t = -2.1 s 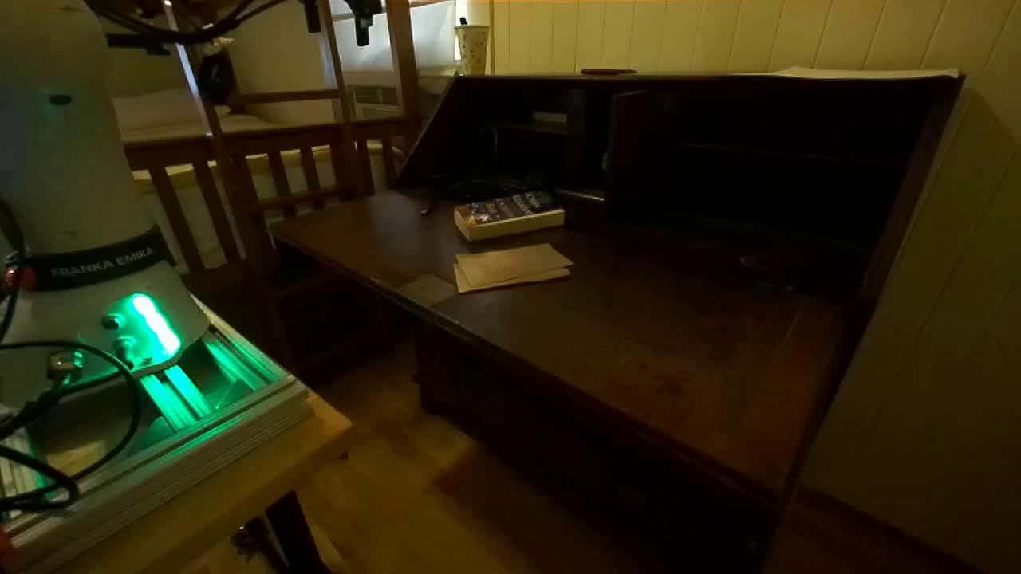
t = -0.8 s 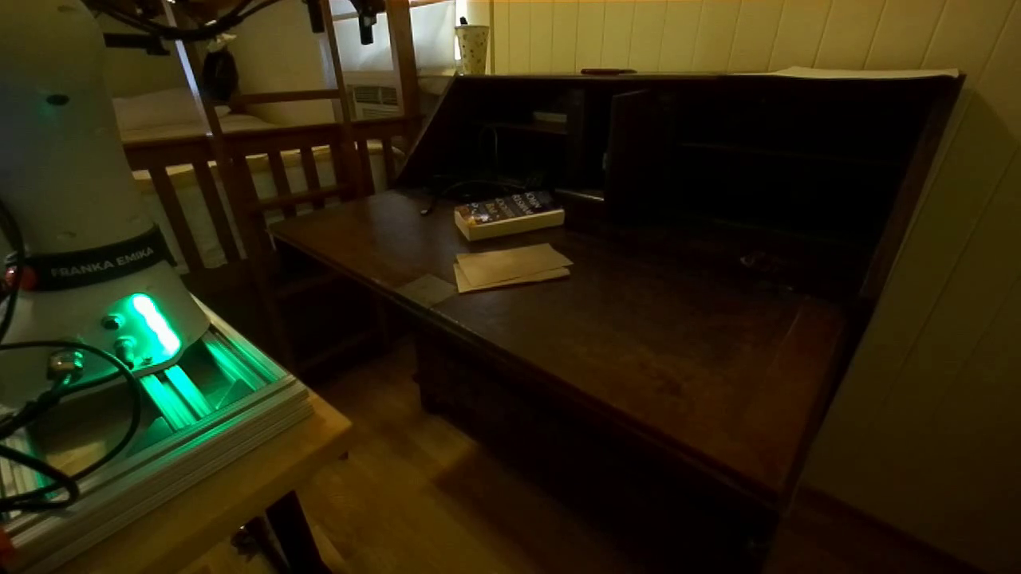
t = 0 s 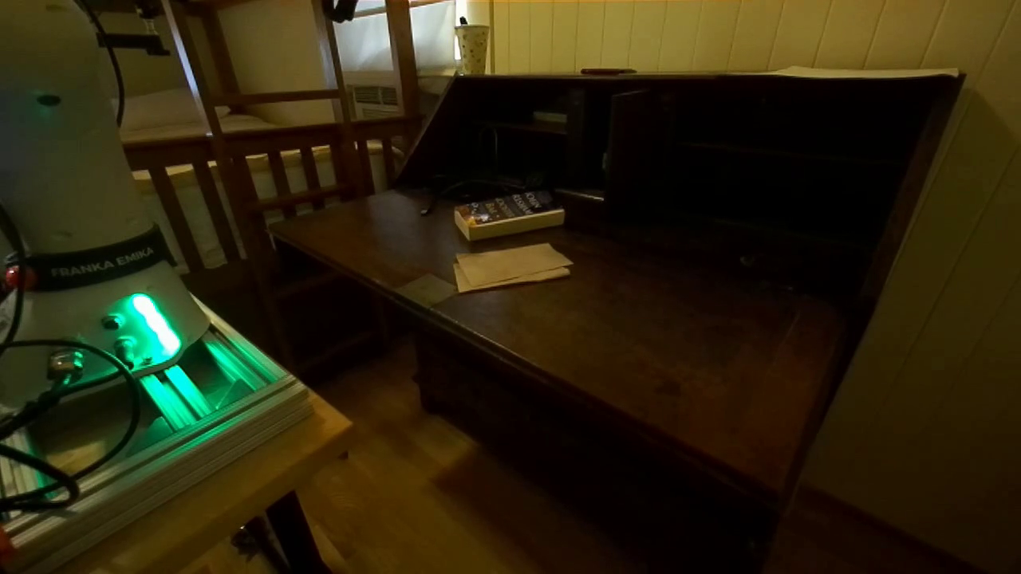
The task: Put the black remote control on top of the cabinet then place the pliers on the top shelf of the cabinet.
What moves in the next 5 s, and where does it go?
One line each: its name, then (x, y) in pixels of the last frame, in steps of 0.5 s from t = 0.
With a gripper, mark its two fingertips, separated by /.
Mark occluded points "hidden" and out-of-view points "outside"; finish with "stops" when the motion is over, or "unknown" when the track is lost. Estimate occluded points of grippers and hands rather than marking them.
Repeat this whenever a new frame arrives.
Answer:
black two-finger gripper: outside outside (461, 28)/(514, 14) (488, 56)/(542, 35) (489, 80)/(543, 60) (487, 117)/(541, 98) (488, 139)/(542, 123) (495, 161)/(547, 147) (496, 179)/(547, 167) (496, 189)/(544, 179) (503, 191)/(537, 185)

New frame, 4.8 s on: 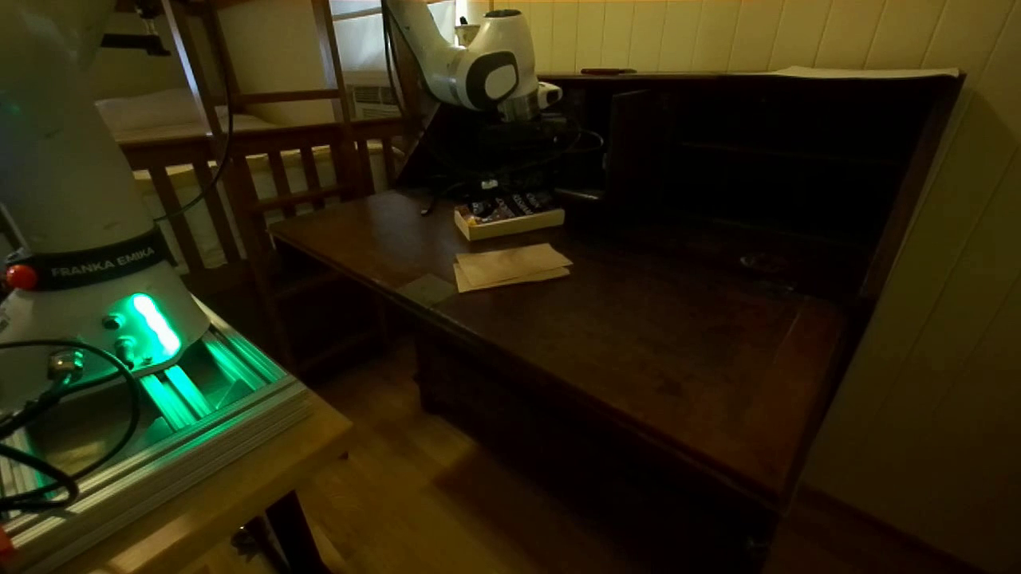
black remote control: (514, 185) (514, 185) (514, 185) (479, 172) (444, 160) (415, 144) (458, 84) (502, 23) hidden hidden (562, 0)
black cable: (448, 191) (448, 191) (448, 191) (431, 195) (413, 198) (397, 201) stops
black two-finger gripper: (499, 191)/(542, 183) (507, 191)/(530, 186) (509, 190)/(530, 185) (471, 177)/(493, 171) (434, 164)/(456, 158) (402, 147)/(424, 141) (443, 88)/(465, 81) (484, 29)/(506, 20) outside outside outside

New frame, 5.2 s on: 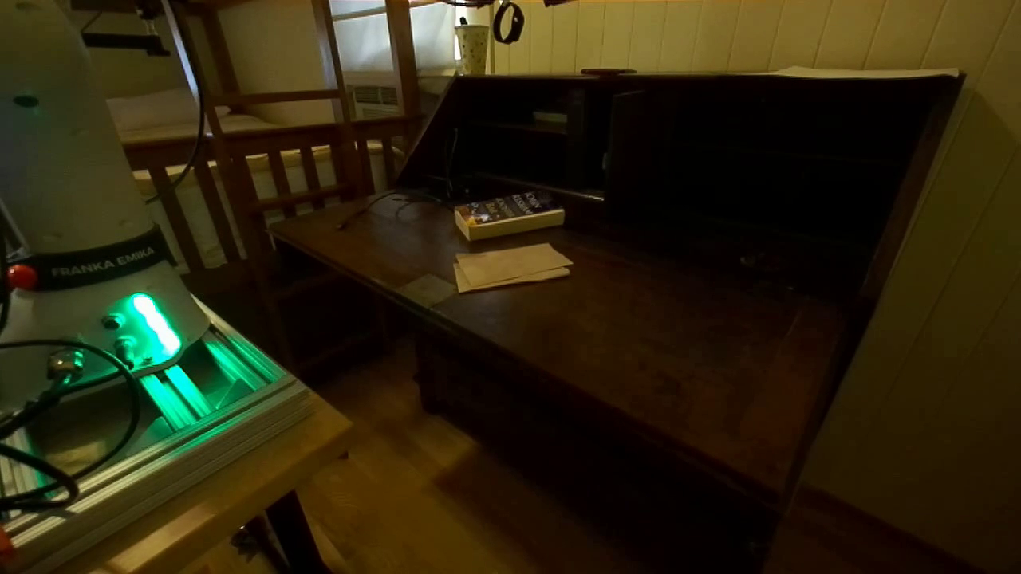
black remote control: (562, 0) hidden (570, 30) (557, 48) (544, 51) (547, 59) (551, 64) stops
black two-finger gripper: outside outside (558, 33)/(578, 27) (543, 49)/(567, 45) (532, 51)/(559, 49) (534, 59)/(561, 57) (534, 61)/(567, 60) (538, 47)/(577, 44) (559, 19)/(595, 15) (575, 7)/(607, 4) (577, 8)/(606, 6)

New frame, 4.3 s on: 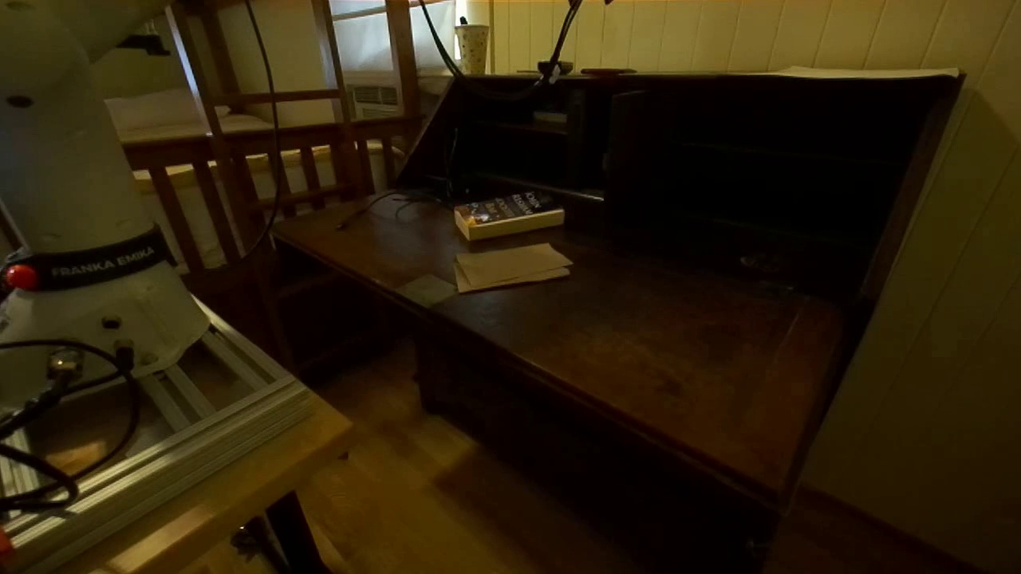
black two-finger gripper: (574, 6)/(608, 3) (576, 8)/(607, 5) (578, 9)/(605, 7) (579, 22)/(603, 20) (581, 53)/(603, 53) (586, 58)/(608, 58) (587, 61)/(609, 61) (588, 65)/(611, 67) (582, 63)/(606, 65) (582, 70)/(605, 71) (588, 72)/(602, 72)

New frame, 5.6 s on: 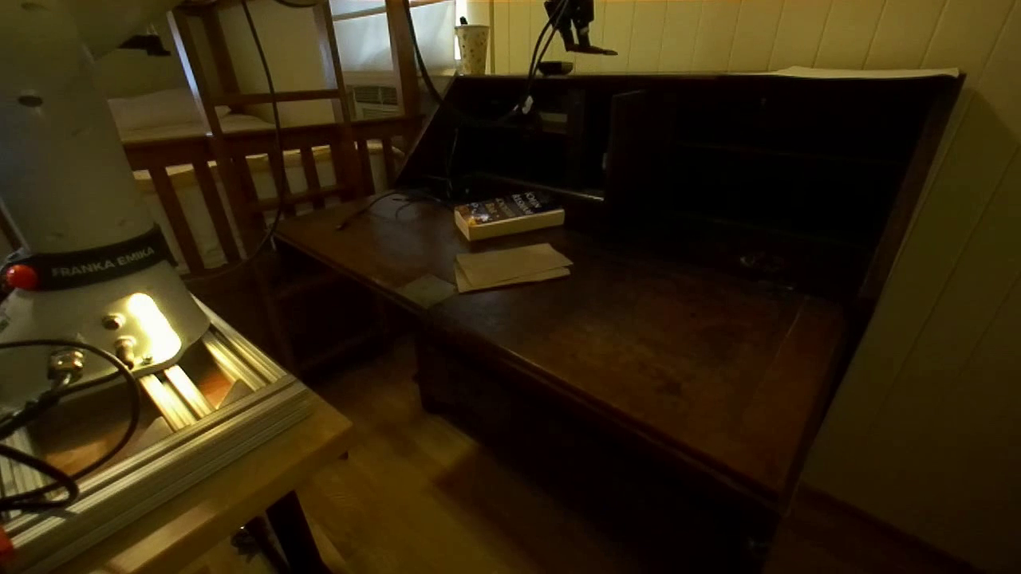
red-handled pliers: (590, 49) (538, 51) (498, 83) (505, 89) (501, 92) (489, 92) (500, 89) (509, 89) (513, 93) (512, 98) (517, 103)
black two-finger gripper: (571, 48)/(584, 48) (521, 46)/(532, 47) (482, 73)/(491, 75) (489, 78)/(498, 80) (485, 81)/(496, 83) (473, 81)/(484, 83) (483, 79)/(493, 81) (492, 80)/(501, 81) (496, 84)/(505, 85) (495, 90)/(505, 90) (501, 96)/(511, 96)

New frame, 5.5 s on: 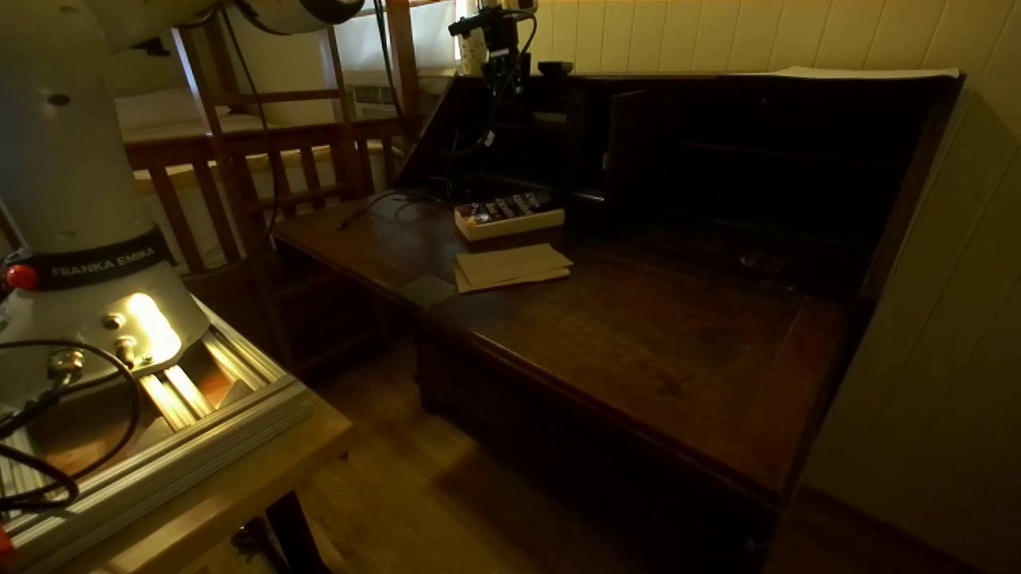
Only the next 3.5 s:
black two-finger gripper: (506, 102)/(517, 102) (510, 105)/(521, 105) (514, 109)/(525, 109) (516, 112)/(528, 112) (514, 114)/(533, 114) (501, 94)/(523, 93) (477, 51)/(494, 46) (464, 27)/(479, 21)

